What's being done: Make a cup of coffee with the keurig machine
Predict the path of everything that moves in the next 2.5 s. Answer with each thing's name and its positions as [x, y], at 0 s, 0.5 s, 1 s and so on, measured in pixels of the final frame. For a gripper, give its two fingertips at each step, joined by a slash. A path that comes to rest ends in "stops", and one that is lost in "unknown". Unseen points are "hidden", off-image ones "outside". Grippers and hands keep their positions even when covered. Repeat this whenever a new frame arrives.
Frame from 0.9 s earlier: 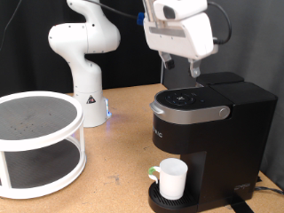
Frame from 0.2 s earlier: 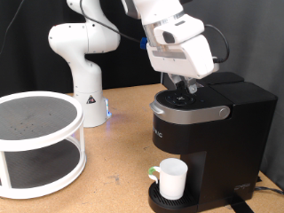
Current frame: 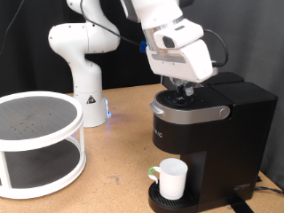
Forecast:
white robot gripper: [183, 92]/[187, 95] [182, 95]/[185, 97] [177, 95]/[180, 98] [178, 96]/[181, 99] stops

